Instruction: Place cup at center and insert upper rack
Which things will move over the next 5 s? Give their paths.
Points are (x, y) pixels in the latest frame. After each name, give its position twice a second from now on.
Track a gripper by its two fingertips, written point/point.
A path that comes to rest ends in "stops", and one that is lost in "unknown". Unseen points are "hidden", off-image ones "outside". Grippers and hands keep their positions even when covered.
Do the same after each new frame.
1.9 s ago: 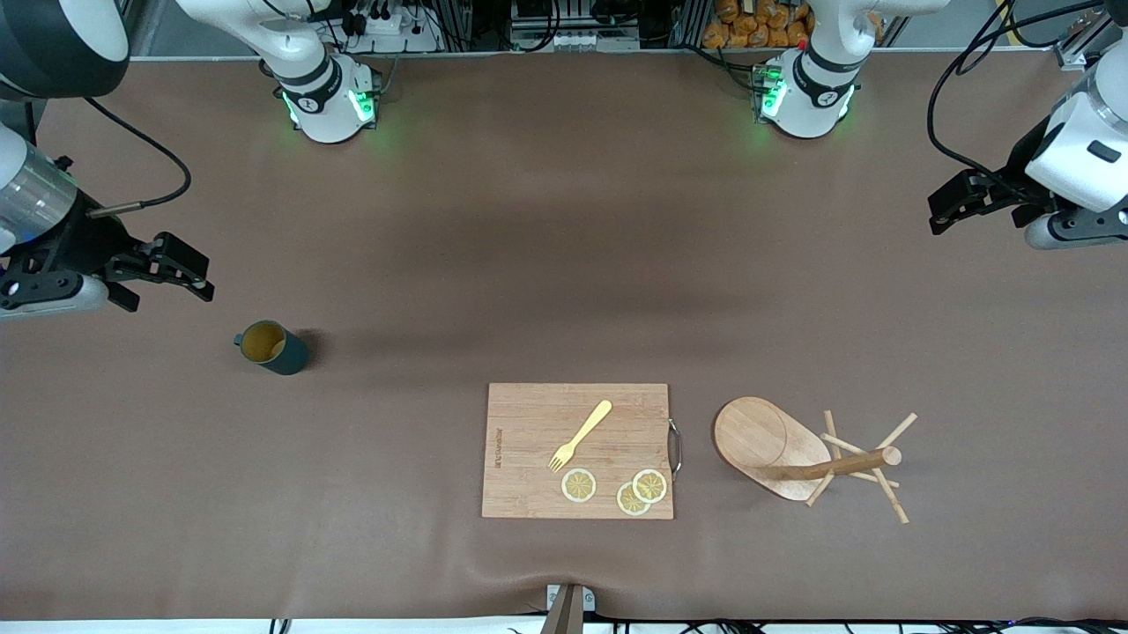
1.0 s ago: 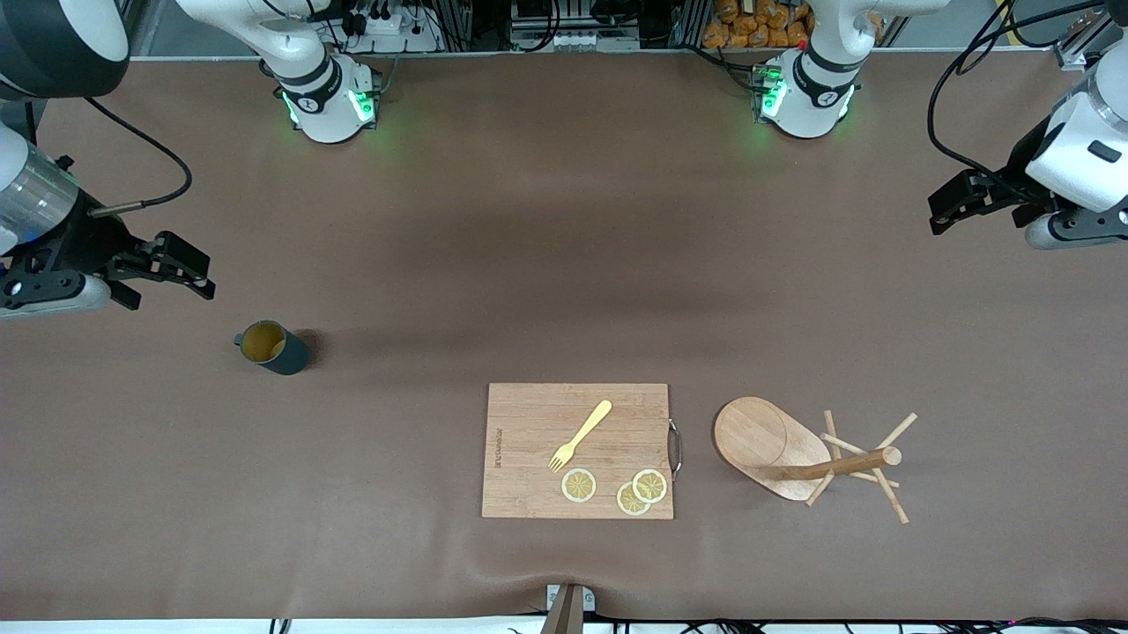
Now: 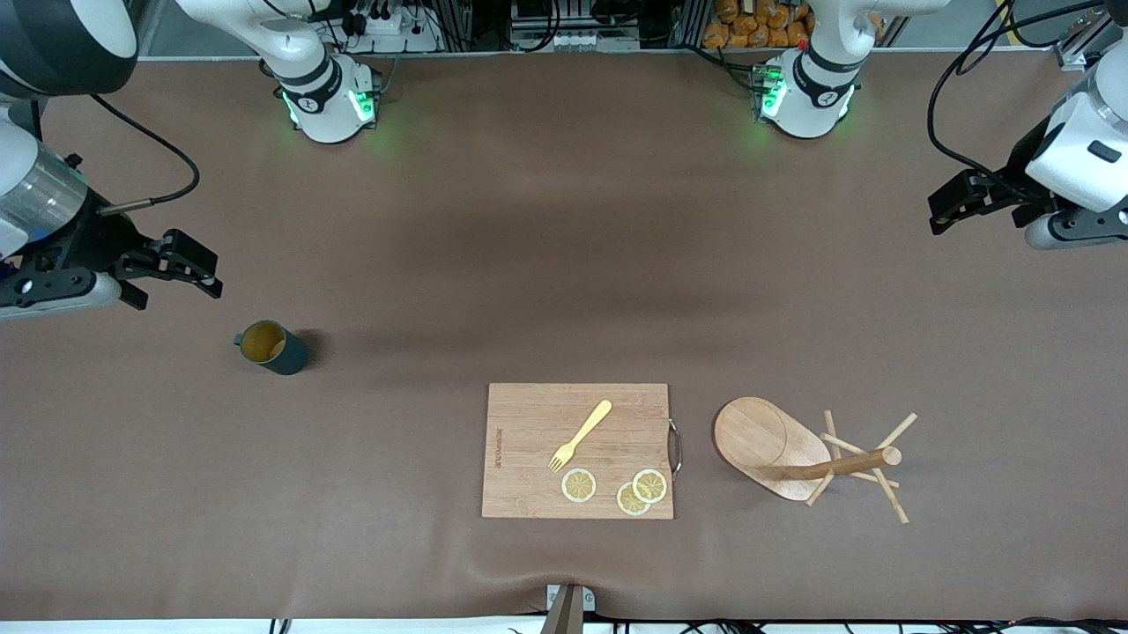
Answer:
dark teal mug: (271, 347) (271, 347) (271, 347) (271, 347) (271, 347) (271, 347) (271, 347) (271, 347) (285, 340) (362, 299) (439, 258)
robot's right gripper: (147, 302)/(216, 292) (188, 314)/(253, 304) (186, 319)/(245, 314) (192, 318)/(246, 317) (229, 328)/(278, 335) (246, 332)/(292, 339) (258, 339)/(301, 347) (276, 345)/(287, 347) (281, 346)/(282, 347) (324, 322)/(326, 323) (446, 259)/(448, 260)

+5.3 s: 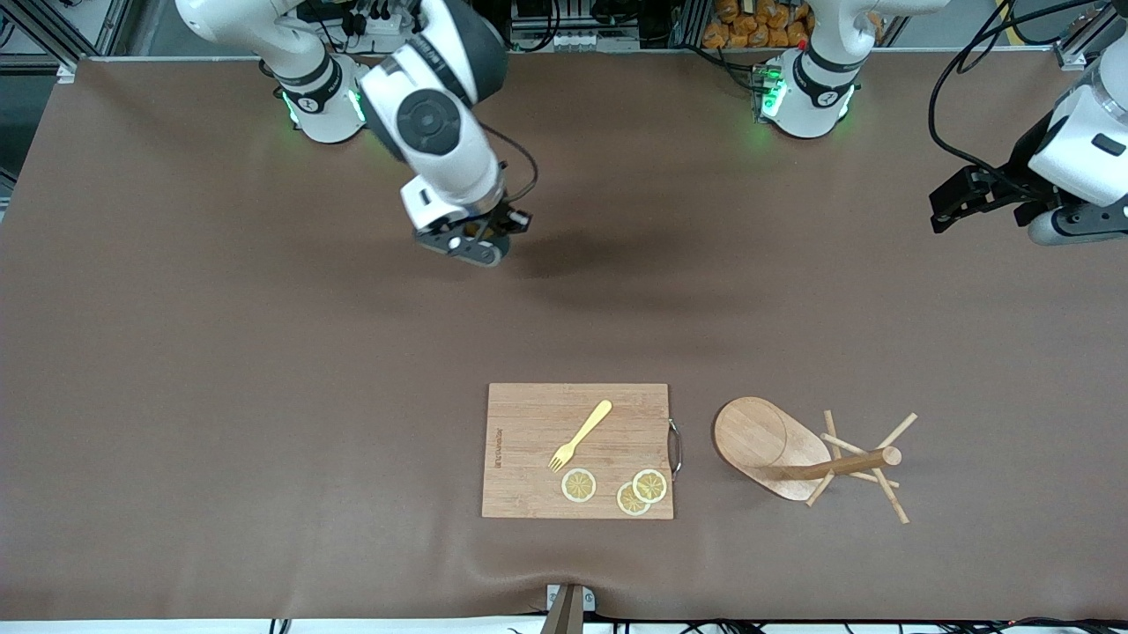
dark teal mug: (485, 234) (526, 237) (545, 238) (556, 237) (566, 236) stops
robot's left gripper: (937, 227)/(1013, 220) (946, 232)/(1018, 214) (914, 235)/(982, 214) (896, 245)/(963, 226) (895, 245)/(963, 225) (894, 245)/(962, 226) (888, 247)/(956, 228) (819, 237)/(883, 213) (689, 221)/(744, 189) (576, 210)/(617, 173) (518, 215)/(547, 178)
robot's right gripper: (499, 229)/(501, 230) (551, 231)/(552, 231) (553, 235)/(555, 235) (565, 235)/(566, 235) (579, 236)/(581, 237) (572, 232)/(594, 245) (511, 221)/(558, 239) (373, 259)/(428, 266) (243, 271)/(300, 270) (187, 243)/(246, 243) (146, 244)/(205, 245)

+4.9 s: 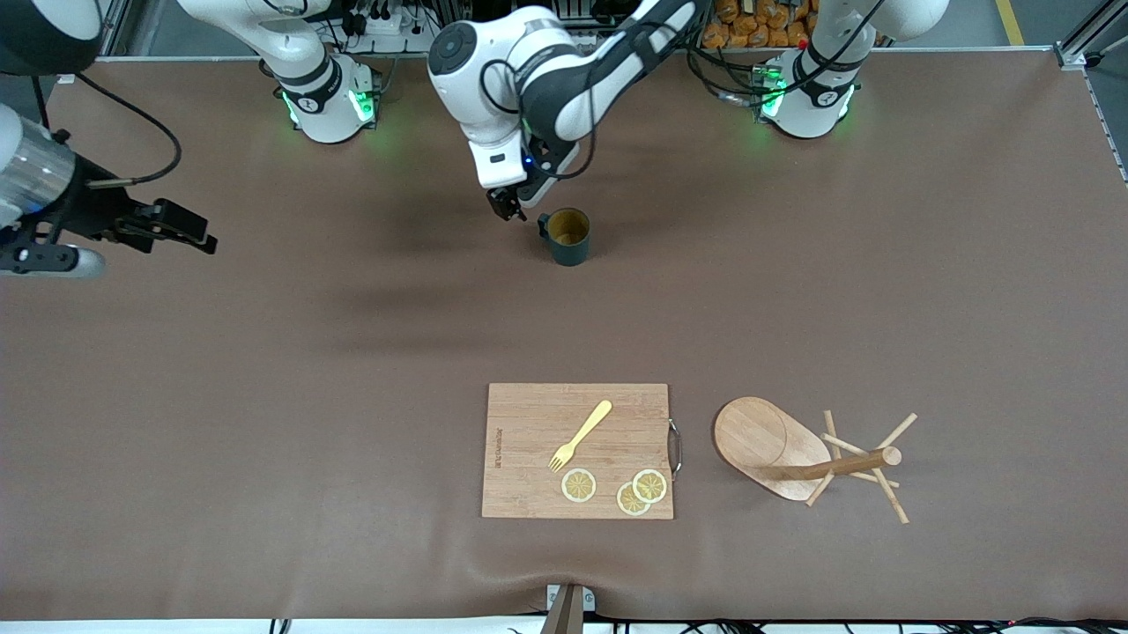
dark teal mug: (566, 236) (566, 236) (566, 236) (566, 236) (566, 236) (567, 236) (567, 238) (579, 251) (604, 268) (639, 289) (690, 312)
robot's left gripper: (522, 213)/(554, 176) (516, 215)/(540, 180) (521, 231)/(543, 198) (526, 236)/(550, 205) (534, 234)/(557, 204) (539, 234)/(557, 209) (547, 230)/(552, 222) (542, 241)/(547, 233) (557, 252)/(562, 243) (598, 265)/(603, 254) (656, 289)/(660, 276)
robot's right gripper: (154, 245)/(213, 246) (137, 242)/(197, 242) (123, 247)/(188, 243) (116, 237)/(181, 232) (112, 227)/(178, 222) stops

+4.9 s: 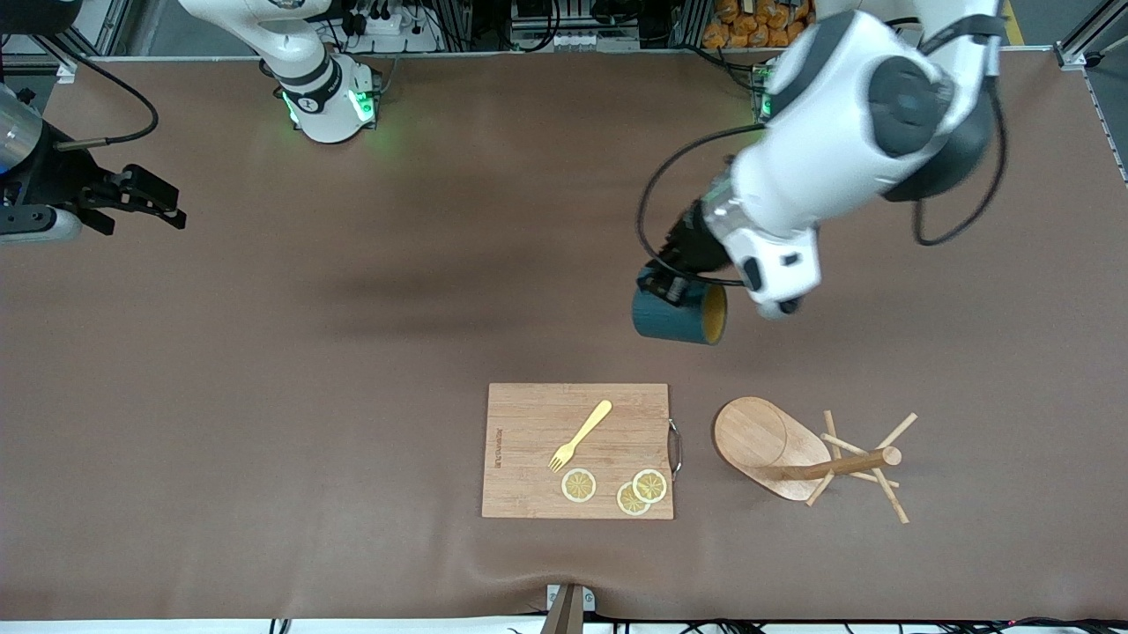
dark teal mug: (679, 310) (741, 324) (793, 322) (814, 328) (823, 344) (800, 368) (816, 399) (826, 418) (824, 424) stops
robot's left gripper: (643, 284)/(648, 271) (721, 300)/(724, 286) (787, 294)/(790, 280) (826, 284)/(828, 272) (831, 311)/(832, 299) (806, 345)/(807, 333) (835, 376)/(833, 363) (846, 399)/(842, 386) (842, 406)/(838, 392) stops

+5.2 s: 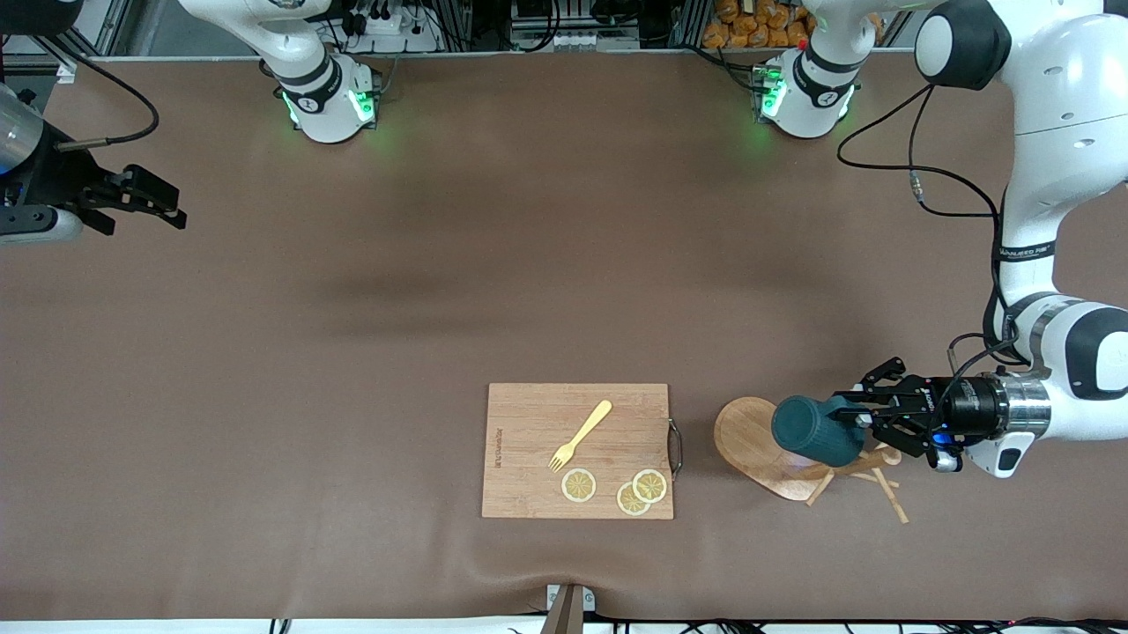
robot's left gripper: (837, 413)/(834, 399) (836, 415)/(833, 401) (840, 419)/(836, 405) (842, 420)/(838, 406) (840, 421)/(836, 407) (840, 421)/(837, 407) (844, 430)/(836, 399) (854, 443)/(839, 388) (860, 441)/(846, 381) (866, 410)/(858, 353) (846, 362)/(855, 313)

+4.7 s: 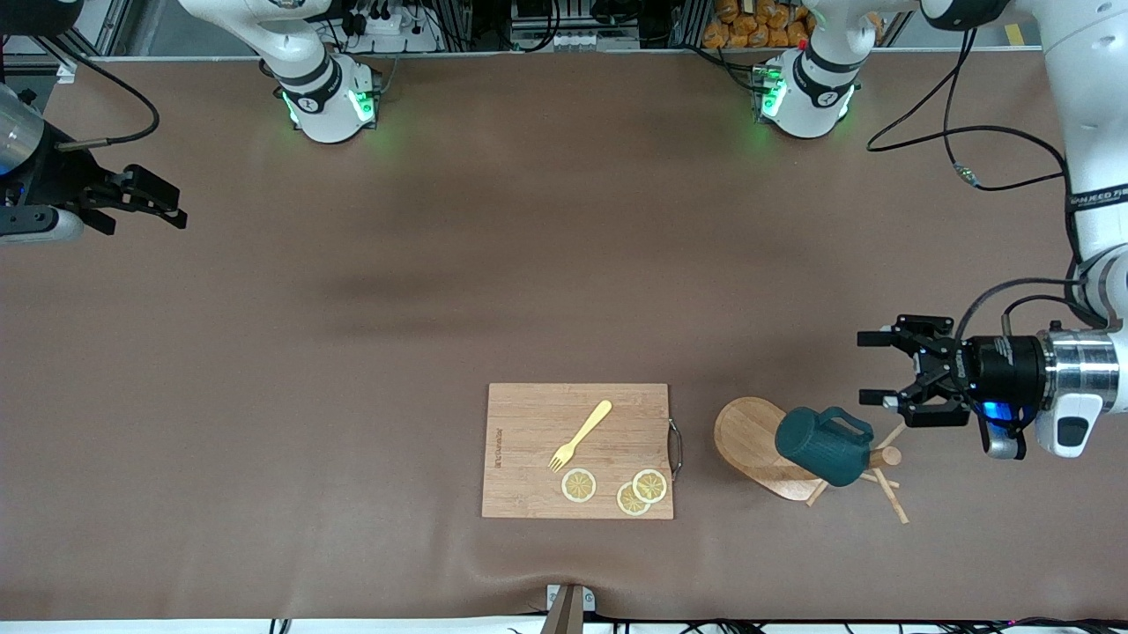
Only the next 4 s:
robot's left gripper: (858, 394)/(856, 339) (845, 339)/(861, 294) (879, 258)/(927, 229) (917, 252)/(980, 235) (920, 261)/(985, 251) (946, 257)/(1013, 245) (955, 224)/(1022, 213) (959, 207)/(1032, 196) (962, 206)/(1036, 194)

